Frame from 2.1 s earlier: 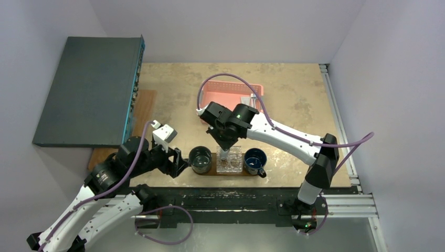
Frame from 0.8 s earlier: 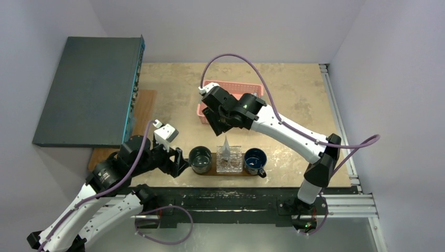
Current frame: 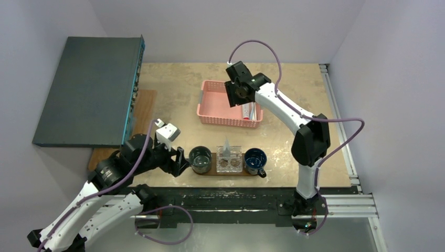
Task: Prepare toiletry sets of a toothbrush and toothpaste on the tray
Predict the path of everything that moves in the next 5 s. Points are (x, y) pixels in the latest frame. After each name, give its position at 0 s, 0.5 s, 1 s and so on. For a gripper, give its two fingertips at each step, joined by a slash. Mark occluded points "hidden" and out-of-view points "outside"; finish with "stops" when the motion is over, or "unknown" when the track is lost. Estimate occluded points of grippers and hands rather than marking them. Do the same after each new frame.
white toothpaste tube with red cap: (246, 108) (246, 108) (246, 108) (246, 108) (246, 107) (245, 87) (244, 87) (233, 93) (223, 99) (213, 105) (203, 111)
robot's left gripper: (178, 153)/(191, 163) (178, 152)/(191, 162) (178, 152)/(191, 162) (178, 152)/(191, 162) (178, 152)/(191, 162) (178, 152)/(191, 162) (180, 148)/(193, 158) (193, 138)/(204, 147) (200, 131)/(207, 139) (203, 126)/(209, 135) (208, 125)/(213, 132)
robot's right gripper: (234, 104)/(245, 101) (238, 106)/(249, 104) (241, 110)/(251, 108) (242, 110)/(248, 109) (243, 108)/(246, 108) (245, 87)/(248, 87) (245, 89)/(248, 88) (230, 98)/(232, 97) (216, 105)/(217, 104) (209, 109)/(210, 108) (203, 112)/(203, 111)

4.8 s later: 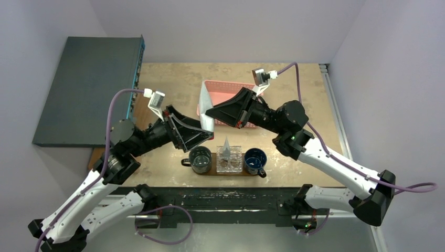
white toothpaste tube with red cap: (207, 109) (202, 111) (201, 116) (193, 128) (189, 141) (188, 145) (188, 145) (189, 145) (190, 144) stops
robot's left gripper: (207, 124)/(213, 132) (210, 128)/(212, 132) (210, 133)/(212, 135) (195, 146)/(198, 150) (184, 160)/(188, 164) (178, 162)/(182, 167) (178, 161)/(182, 167) (178, 160)/(182, 166) (178, 160)/(182, 166) (178, 159)/(182, 166) (178, 155)/(186, 168)
robot's right gripper: (206, 111)/(206, 110) (201, 112)/(201, 112) (200, 118)/(202, 114) (208, 114)/(214, 107) (205, 122)/(213, 115) (199, 140)/(206, 135) (196, 146)/(202, 143) (194, 143)/(198, 142) stops

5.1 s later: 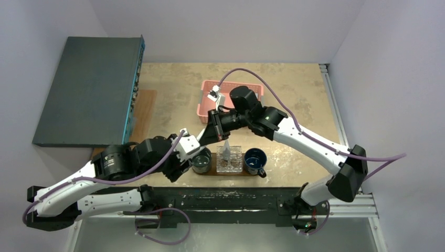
white toothpaste tube with red cap: (194, 143) (210, 131) (235, 124) (249, 133) (243, 139) (239, 142) (235, 145) (234, 146) stops
robot's left gripper: (180, 154)/(188, 169) (188, 146)/(201, 166) (185, 131)/(202, 145) (167, 130)/(188, 135) (161, 136)/(182, 138) stops
robot's right gripper: (199, 144)/(199, 144) (216, 128)/(216, 128) (245, 120)/(245, 120) (253, 130)/(254, 129) (245, 135)/(245, 135) (239, 137)/(240, 136) (236, 139)/(236, 139) (237, 141)/(237, 141) (234, 143)/(234, 143) stops

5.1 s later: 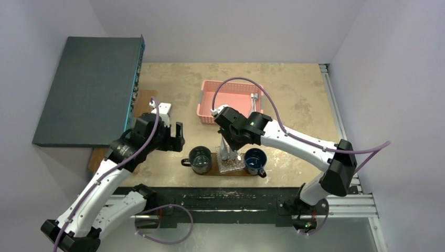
robot's right gripper: (234, 145)/(234, 145) (233, 145)/(234, 145) (230, 147)/(234, 144) (232, 145)/(239, 141) (241, 149)/(244, 147) (242, 140)/(244, 139) (244, 114)/(249, 113) (246, 106)/(254, 105) (248, 107)/(256, 106) (249, 109)/(255, 109) (250, 108)/(251, 108)

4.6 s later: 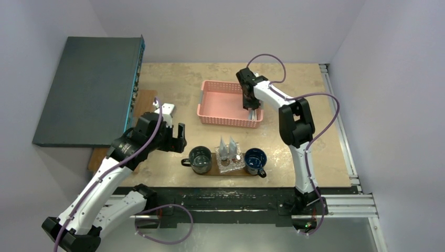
light blue toothbrush: (251, 107) (250, 106) (250, 102) (250, 96) (249, 93) (244, 102) (236, 126) (228, 150) (221, 160) (215, 157) (215, 157)
robot's left gripper: (166, 138)/(185, 143) (166, 139)/(186, 143) (166, 139)/(186, 143) (166, 139)/(186, 143) (168, 138)/(188, 142) (179, 135)/(196, 142) (191, 132)/(203, 143) (198, 139)/(205, 152) (199, 140)/(204, 153) (200, 141)/(203, 151) (201, 145)/(202, 149)
robot's right gripper: (249, 109)/(254, 109) (251, 108)/(251, 108) (252, 101)/(252, 101) (253, 93)/(253, 93) (249, 89)/(250, 89) (244, 98)/(244, 98) (231, 126)/(232, 126) (228, 153)/(228, 152) (219, 159)/(219, 158) (213, 157)/(213, 157) (212, 157)/(212, 157)

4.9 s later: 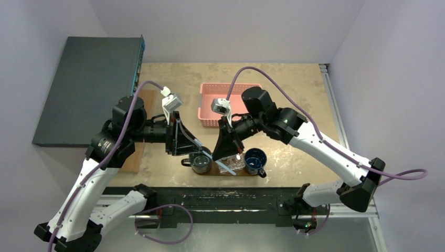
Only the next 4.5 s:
robot's left gripper: (201, 144)/(202, 149) (200, 145)/(201, 148) (192, 146)/(194, 149) (201, 150)/(204, 152) (213, 145)/(216, 148) (216, 146)/(219, 148) (219, 148)/(222, 151) (223, 148)/(226, 151) (225, 150)/(228, 152) (225, 153)/(228, 155)
robot's right gripper: (212, 157)/(212, 157) (212, 157)/(212, 156) (217, 146)/(220, 137) (226, 129)/(233, 123) (236, 125)/(244, 121) (239, 127)/(247, 123) (241, 131)/(249, 126) (242, 135)/(250, 131) stops

